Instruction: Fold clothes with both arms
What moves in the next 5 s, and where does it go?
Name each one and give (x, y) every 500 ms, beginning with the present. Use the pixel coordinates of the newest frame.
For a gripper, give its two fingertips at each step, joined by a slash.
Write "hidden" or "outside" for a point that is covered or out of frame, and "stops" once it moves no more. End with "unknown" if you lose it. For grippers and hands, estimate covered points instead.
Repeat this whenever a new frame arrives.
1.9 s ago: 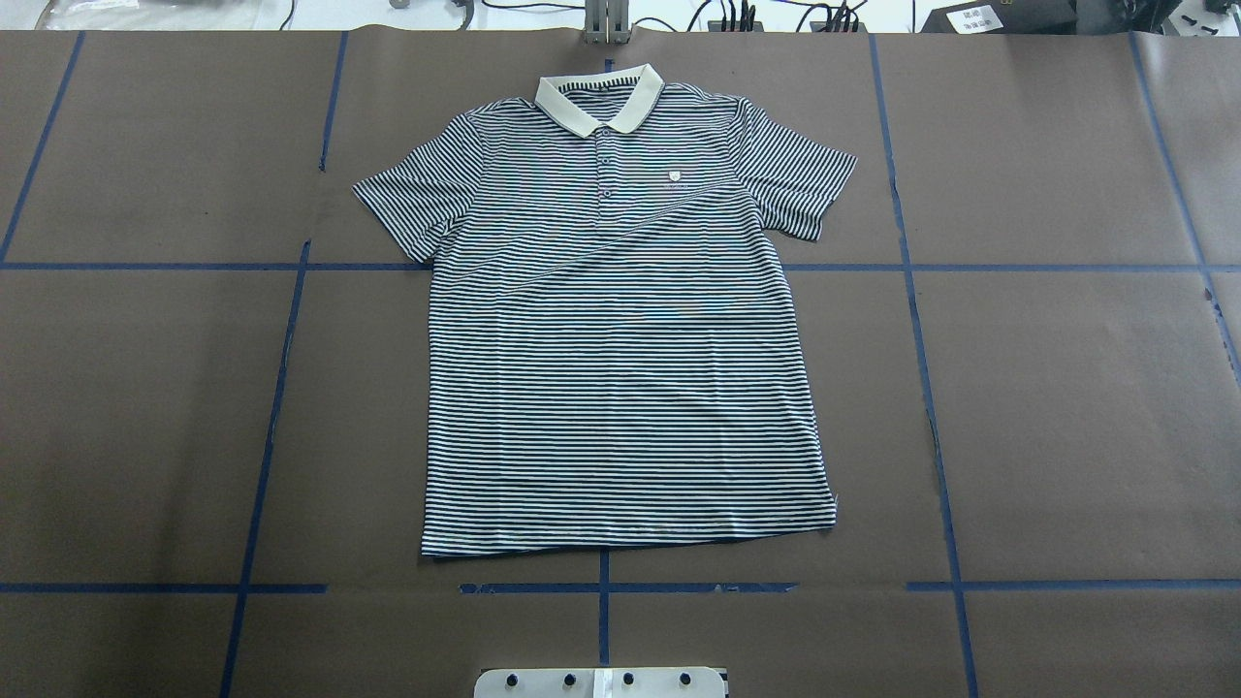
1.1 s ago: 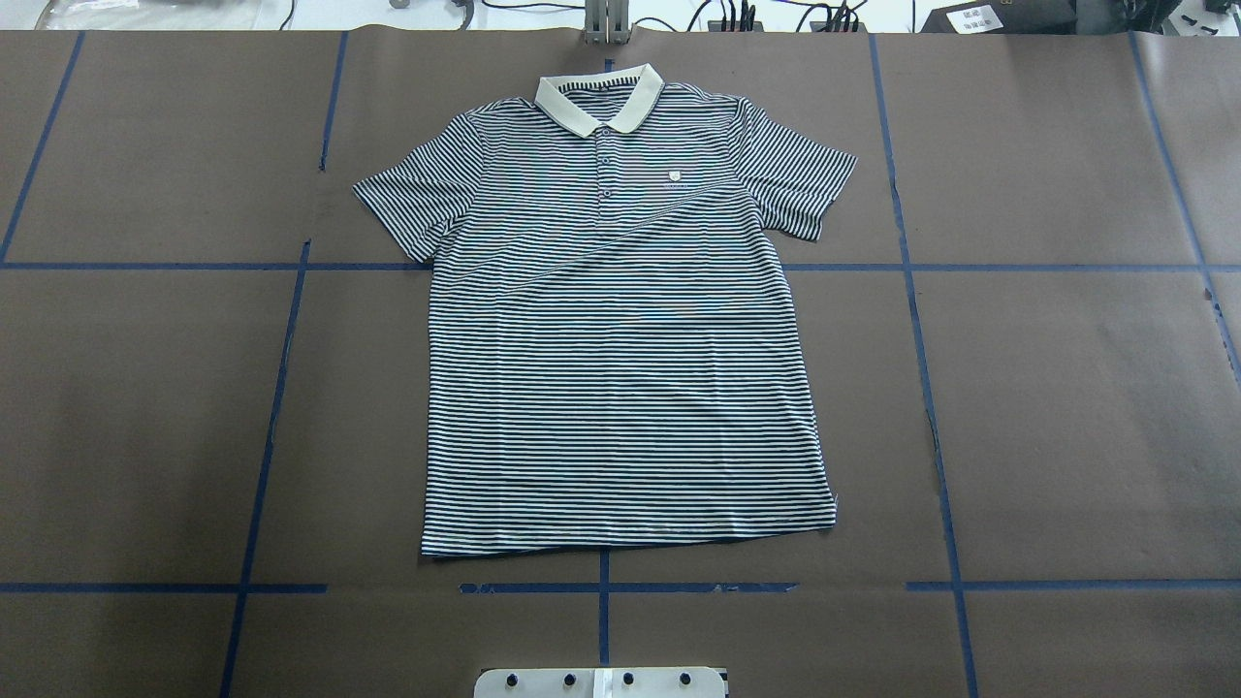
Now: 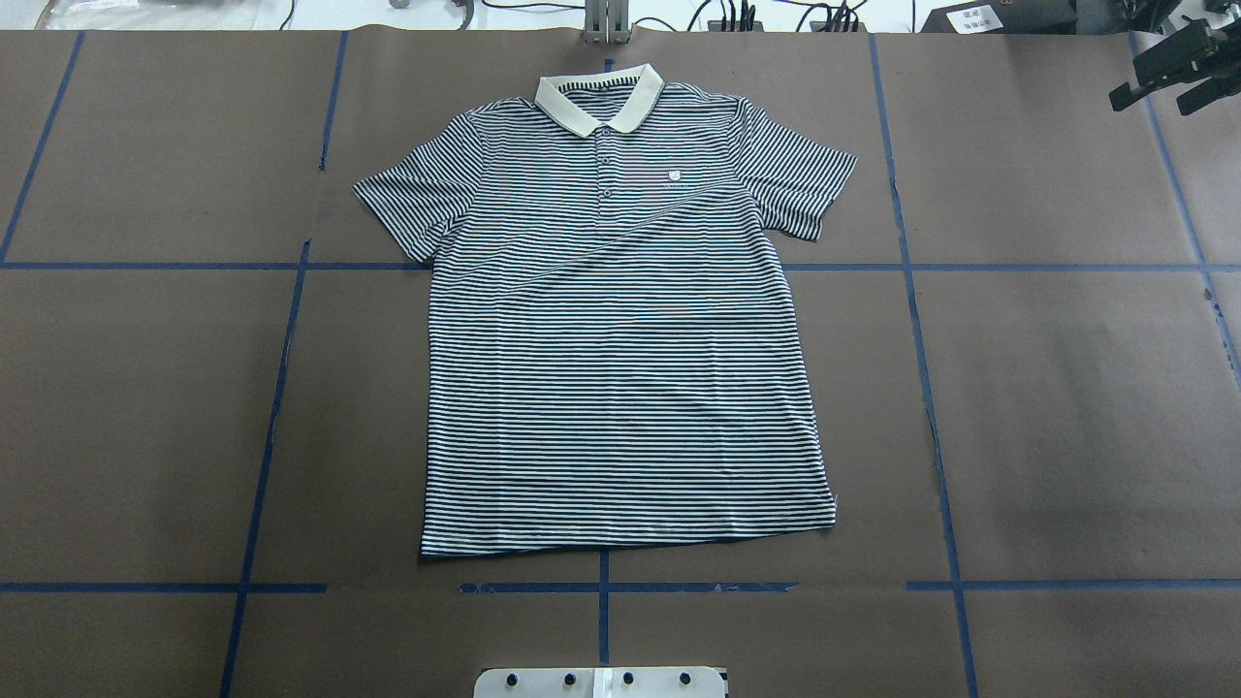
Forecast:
robot's left gripper: outside (5, 58)/(76, 81) (131, 72)/(201, 82) (172, 76)/(239, 81) (176, 76)/(243, 80) (177, 75)/(244, 79) (177, 72)/(244, 76) (179, 72)/(246, 75) (181, 71)/(248, 72) (178, 74)/(245, 76) (189, 82)/(256, 81)
robot's right gripper: (1111, 101)/(1174, 105) (1020, 81)/(1086, 86) (887, 107)/(950, 119) (825, 140)/(886, 148) (819, 151)/(876, 155) (827, 158)/(871, 160) (834, 160)/(862, 161) (838, 151)/(838, 151) (772, 133)/(772, 133) (676, 124)/(676, 124) (645, 136)/(654, 136)

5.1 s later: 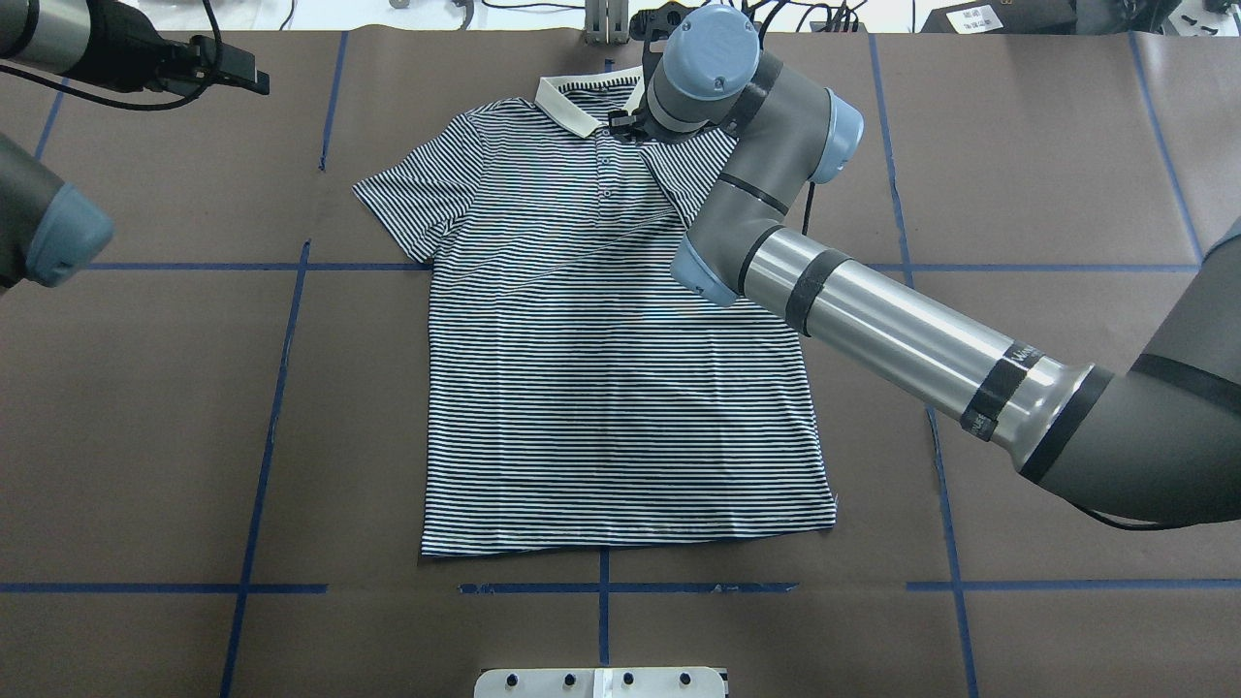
robot's left gripper: (200, 88)/(266, 86) (287, 115)/(354, 105) (328, 156)/(391, 139) (328, 182)/(390, 166) (331, 192)/(392, 178) (341, 192)/(392, 181) (372, 183)/(375, 182) (399, 170)/(400, 170) (496, 164)/(497, 163) (531, 169)/(534, 168) (520, 172)/(564, 154)
robot's right gripper: (639, 138)/(662, 136) (637, 126)/(705, 127) (680, 123)/(752, 131) (685, 126)/(758, 134) (686, 130)/(759, 138) (687, 132)/(759, 139) (690, 133)/(762, 140) (691, 133)/(763, 140) (692, 133)/(764, 141) (704, 141)/(777, 149) (714, 149)/(786, 157)

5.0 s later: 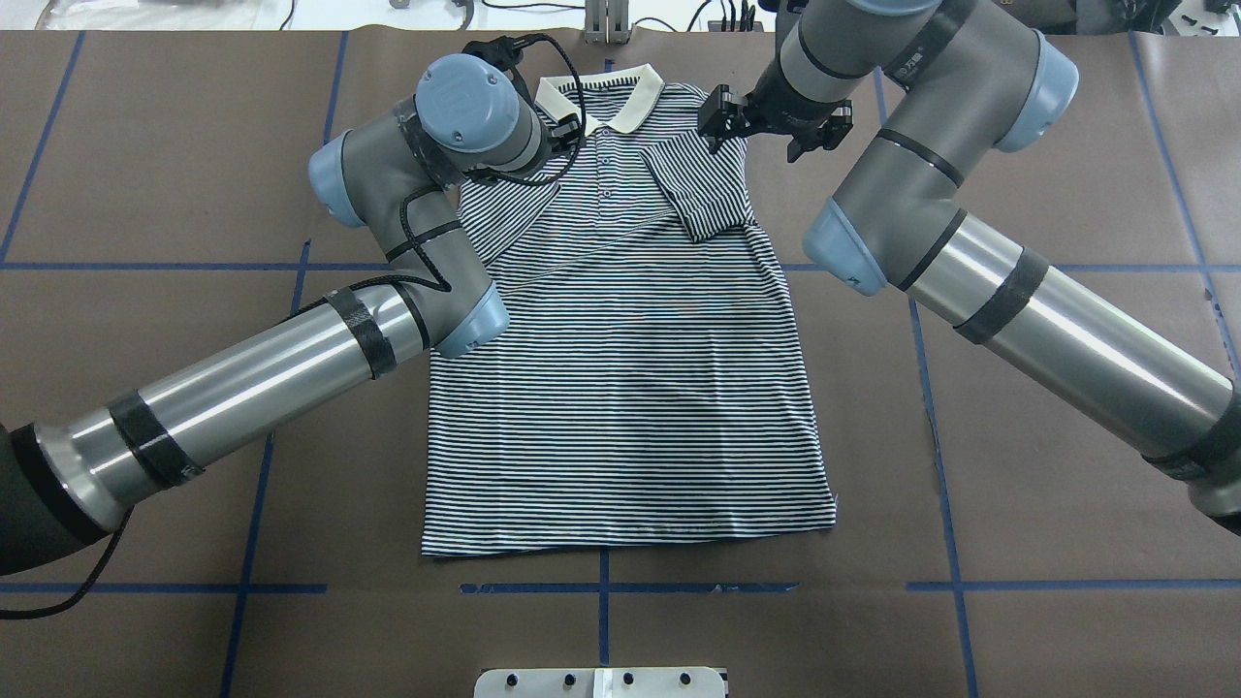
robot's left gripper: (520, 172)/(563, 155) (480, 213)/(545, 193) (424, 270)/(493, 255) (420, 300)/(491, 287) (421, 301)/(492, 288) (425, 299)/(495, 286) (426, 297)/(497, 284) (425, 296)/(496, 283) (425, 373)/(499, 351) (411, 507)/(485, 476) (399, 538)/(471, 508)
robot's right gripper: (714, 149)/(785, 156) (734, 225)/(806, 238) (769, 353)/(840, 366) (776, 455)/(849, 464) (778, 483)/(851, 490) (787, 487)/(854, 494) (814, 495)/(830, 497) (817, 500)/(818, 500) (812, 500)/(813, 500) (813, 492)/(813, 492) (815, 481)/(815, 481)

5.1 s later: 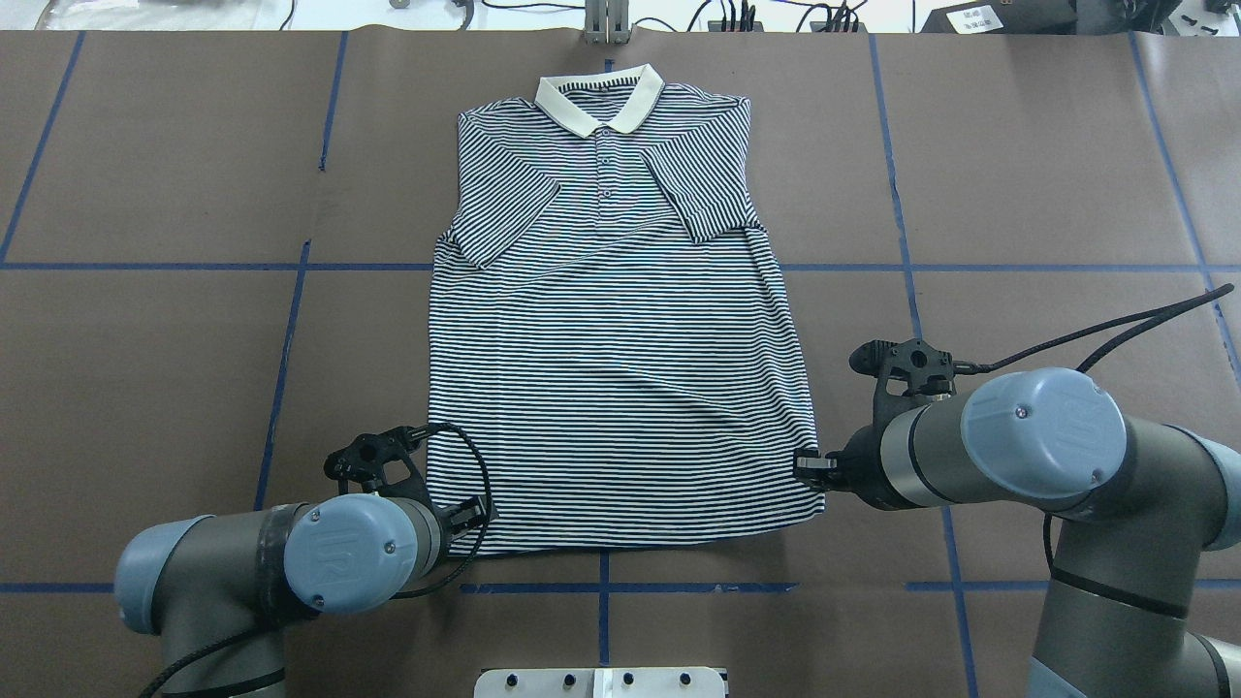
robot's left gripper: (400, 544)/(472, 514) (403, 548)/(474, 518) (412, 544)/(470, 520) (437, 536)/(454, 529) (445, 530)/(446, 529) (431, 527)/(433, 527) (386, 548)/(440, 525) (382, 566)/(456, 535) (385, 572)/(454, 543) (409, 563)/(438, 551) (426, 556)/(427, 555)

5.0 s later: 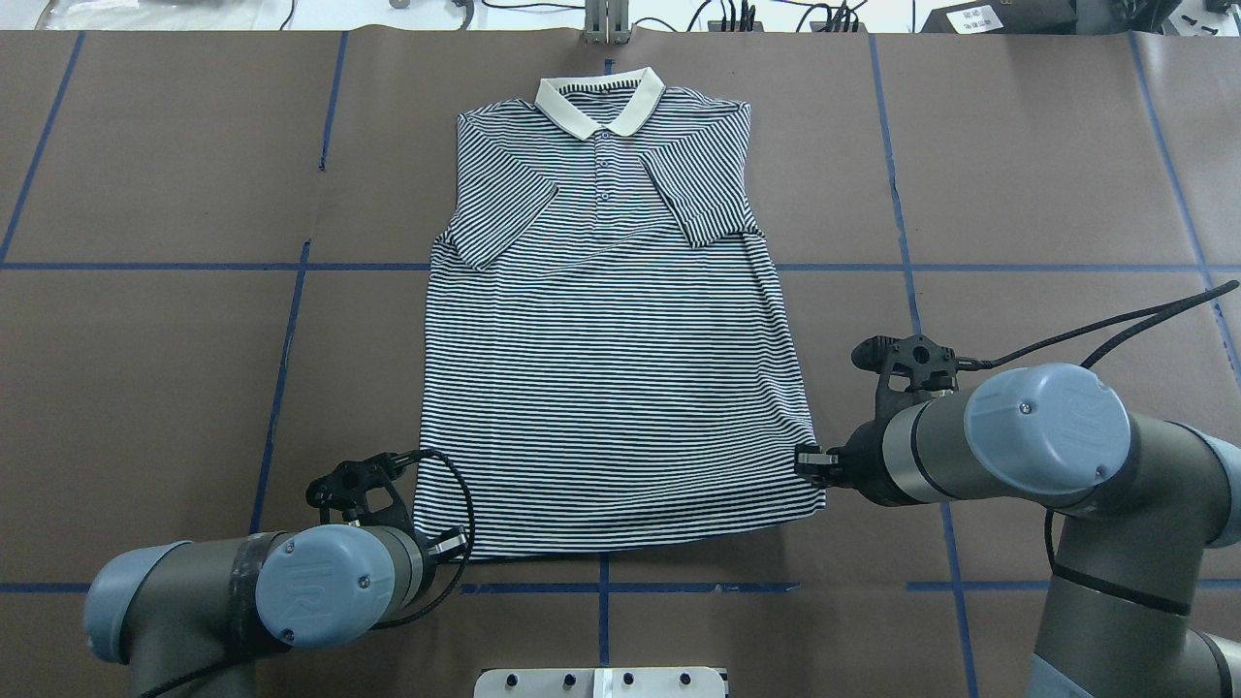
striped polo shirt: (613, 334) (614, 335) (623, 384) (633, 438) (638, 413) (640, 349) (635, 330) (630, 319) (629, 311) stops
robot's left gripper: (426, 556)/(427, 555) (433, 552)/(435, 551) (436, 631)/(437, 630) outside (420, 578)/(422, 577) (420, 439)/(421, 438) (419, 340)/(419, 339) (421, 265)/(422, 265) (414, 256)/(415, 255) (433, 249)/(434, 249) (429, 252)/(439, 249)
robot's right gripper: (815, 476)/(816, 477) (824, 483)/(825, 483) (867, 576)/(868, 576) (872, 626)/(873, 626) (823, 471)/(824, 471) (822, 318)/(823, 318) (803, 247)/(804, 247) (790, 196)/(790, 196) (793, 187)/(794, 187) (802, 180)/(803, 180) (796, 178)/(797, 178)

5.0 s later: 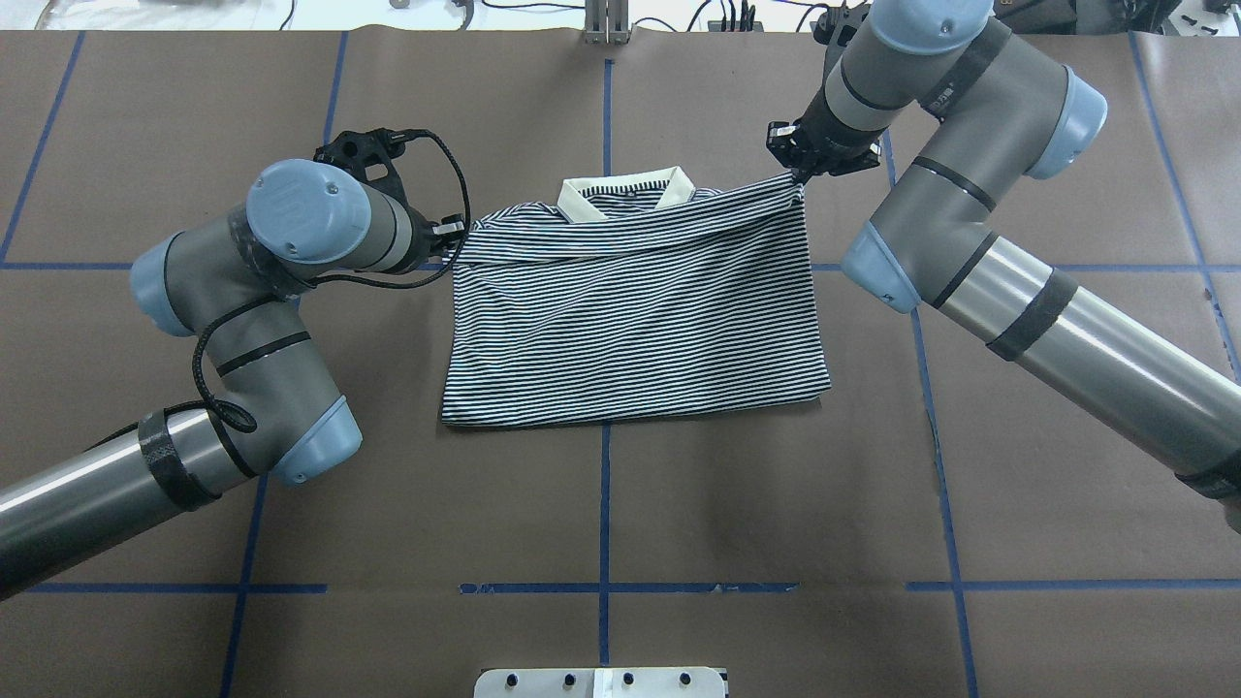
striped polo shirt: (634, 306) (634, 308) (634, 308) (634, 308) (634, 308) (634, 308) (636, 309) (670, 339) (747, 420) (763, 460) (762, 461)
robot's left gripper: (429, 252)/(439, 249) (410, 254)/(473, 236) (423, 251)/(492, 230) (428, 252)/(500, 230) (432, 253)/(504, 231) (433, 256)/(505, 235) (430, 259)/(502, 237) (432, 260)/(503, 238) (439, 266)/(511, 245) (452, 287)/(525, 266) (475, 388)/(543, 352)
robot's right gripper: (796, 178)/(797, 178) (779, 177)/(816, 183) (775, 218)/(842, 231) (785, 319)/(854, 332) (776, 364)/(844, 373) (784, 371)/(836, 377) (808, 379)/(809, 379) (855, 431)/(855, 431) (914, 587)/(914, 587) (880, 669)/(905, 669) (805, 554)/(883, 563)

